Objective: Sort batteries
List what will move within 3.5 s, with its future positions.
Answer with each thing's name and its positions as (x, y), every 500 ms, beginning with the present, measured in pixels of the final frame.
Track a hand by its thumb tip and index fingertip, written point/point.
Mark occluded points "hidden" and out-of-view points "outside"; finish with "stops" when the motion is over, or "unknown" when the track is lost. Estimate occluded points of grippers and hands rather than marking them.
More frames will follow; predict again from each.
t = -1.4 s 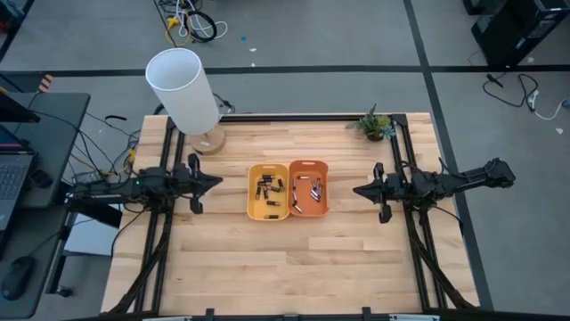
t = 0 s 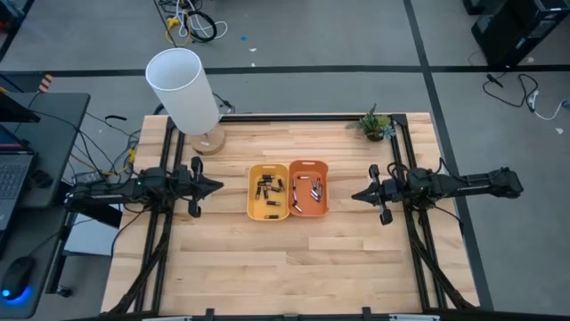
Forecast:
hand on the left: outside outside outside outside outside (0, 299)/(8, 282) (0, 290)/(10, 272) (0, 282)/(12, 263)
hand on the right: outside outside outside (33, 45)/(37, 54) (75, 33)/(75, 41) outside outside outside

